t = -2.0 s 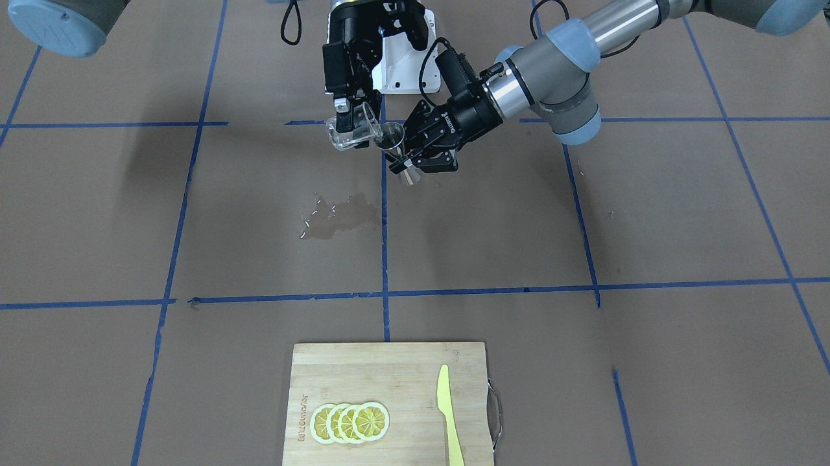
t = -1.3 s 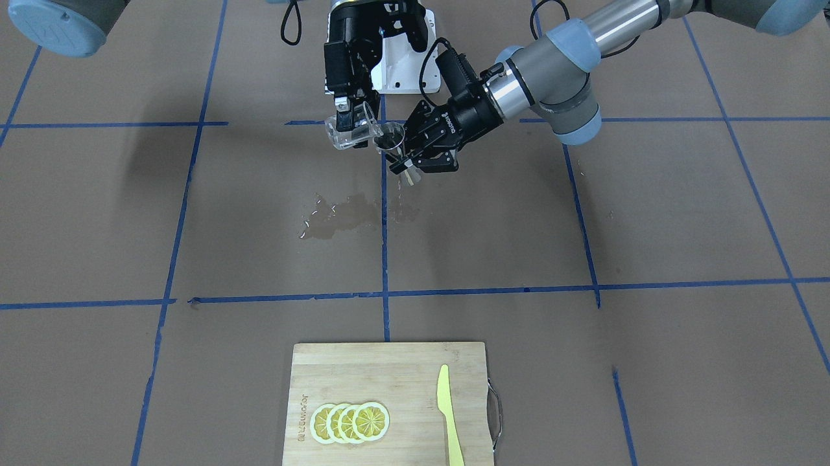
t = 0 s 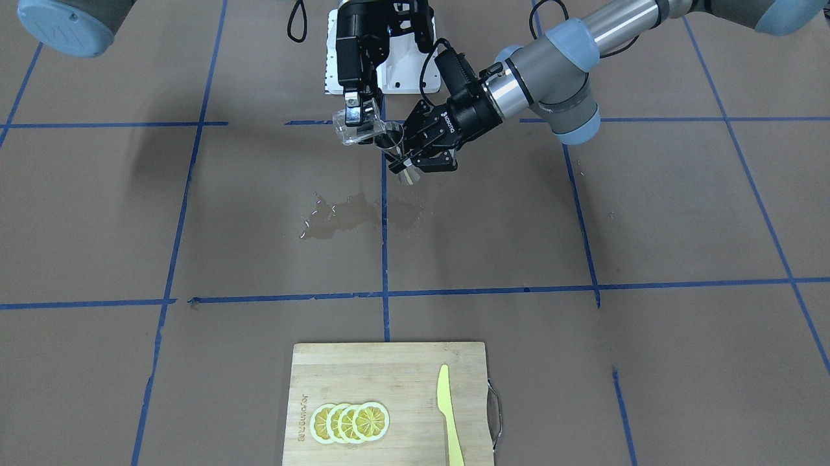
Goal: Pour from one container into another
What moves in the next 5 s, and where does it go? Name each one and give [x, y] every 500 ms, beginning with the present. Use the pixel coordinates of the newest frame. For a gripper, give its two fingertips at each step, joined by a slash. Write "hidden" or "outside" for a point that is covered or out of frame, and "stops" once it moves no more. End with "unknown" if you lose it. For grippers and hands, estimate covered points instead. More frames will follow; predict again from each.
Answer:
clear glass measuring cup: [358, 124] [358, 123] [357, 119] [355, 111] [353, 103] stops
steel double-cone jigger: [399, 154] [399, 154] [401, 155] [404, 156] [407, 158] [417, 161] [451, 166] [533, 160] [616, 154] [693, 149] [697, 155]
robot's left gripper: [392, 169]/[389, 159] [392, 169]/[389, 159] [393, 169]/[389, 160] [393, 169]/[390, 160] [394, 170]/[390, 160] [408, 180]/[404, 170] [440, 188]/[434, 178] [497, 180]/[488, 170] [584, 173]/[572, 163] [690, 176]/[675, 169] [732, 180]/[718, 176]
robot's right gripper: [362, 143]/[352, 126] [362, 143]/[353, 126] [361, 132]/[351, 113] [364, 115]/[343, 100] [364, 116]/[341, 104] stops

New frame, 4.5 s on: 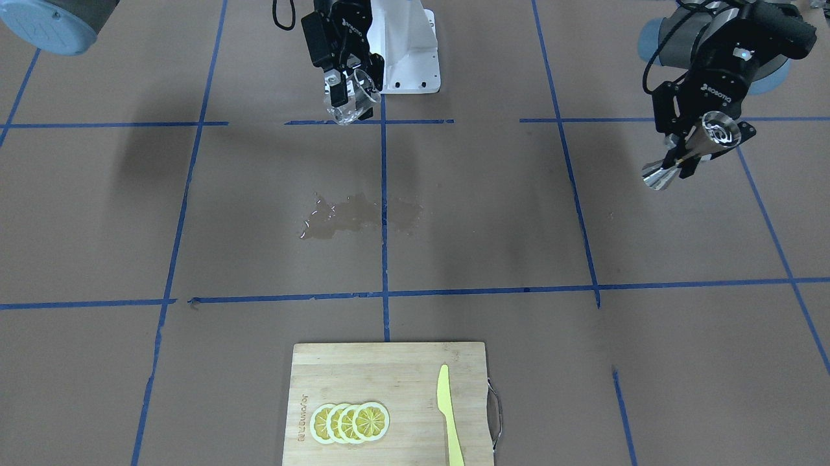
steel double-cone jigger: [693, 149] [697, 155] [701, 161] [697, 166] [684, 168] [661, 168] [637, 167] [624, 170] [611, 173] stops
robot's left gripper: [683, 176]/[669, 168] [733, 180]/[718, 175] [709, 183]/[696, 181] [704, 191]/[691, 191] [693, 192]/[681, 191] [663, 188]/[652, 187] [634, 183]/[624, 182] [622, 187]/[612, 185] [610, 191]/[600, 190] stops

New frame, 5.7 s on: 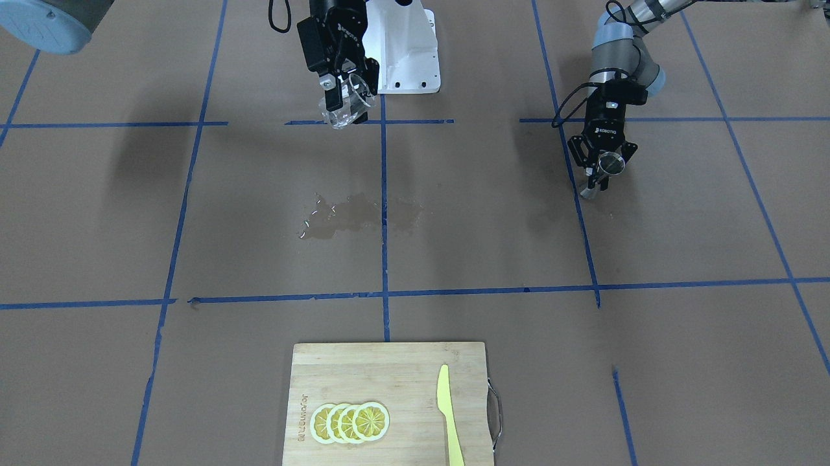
robot's left gripper: [602, 190]/[592, 188] [603, 191]/[592, 189] [603, 190]/[590, 188] [604, 190]/[593, 189] [604, 190]/[593, 188] [600, 188]/[590, 186] [599, 187]/[589, 185] [601, 187]/[586, 184] [607, 186]/[581, 181] [620, 179]/[579, 172] [627, 170]/[585, 162]

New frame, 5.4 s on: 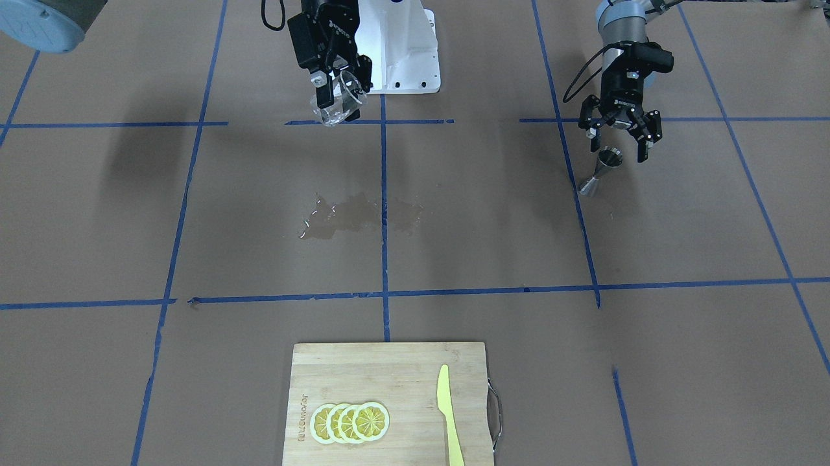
clear glass measuring cup: [338, 98] [337, 98] [335, 97] [334, 97] [333, 98] [332, 98] [326, 105] [317, 116] [308, 126] [261, 141] [190, 160]
robot's left gripper: [648, 157]/[604, 147] [699, 139]/[649, 126] [736, 148]/[674, 136] outside/[757, 199] outside outside outside outside stops
robot's right gripper: [348, 118]/[323, 105] [347, 116]/[321, 103] [345, 116]/[320, 103] [343, 118]/[318, 105] [342, 118]/[317, 106] [342, 117]/[317, 105] [343, 115]/[318, 104] [339, 124]/[313, 115] [317, 146]/[285, 141] [268, 169]/[230, 167] [199, 179]/[161, 181]

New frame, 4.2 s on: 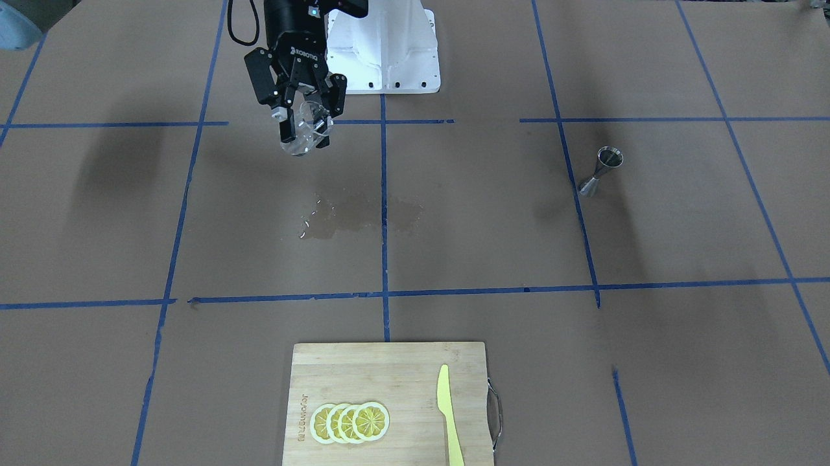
clear glass measuring cup: [305, 129] [234, 148] [178, 169] [152, 194] [133, 218] [141, 216] [154, 208] [163, 202] stops
robot's right gripper: [299, 156]/[264, 151] [241, 175]/[203, 175] [182, 182]/[145, 184] [160, 217]/[130, 220] [139, 237]/[112, 239] [164, 223]/[137, 226] [175, 216]/[149, 218] [175, 217]/[149, 219] [175, 218]/[149, 220] [174, 218]/[148, 220] [185, 211]/[137, 215]

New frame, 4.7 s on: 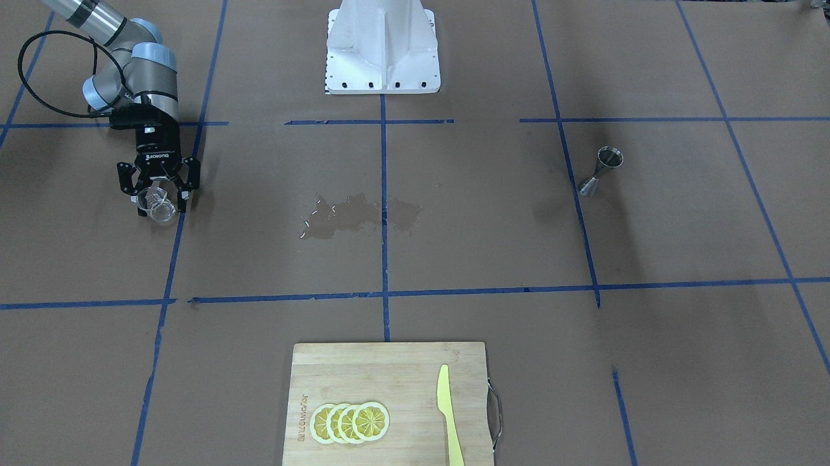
robot's right gripper: [179, 215]/[142, 218] [186, 211]/[139, 215] [195, 211]/[148, 215] [194, 211]/[147, 215] [188, 213]/[139, 217] [185, 212]/[136, 216] [169, 200]/[116, 204] [129, 228]/[71, 234] [10, 258]/outside outside outside

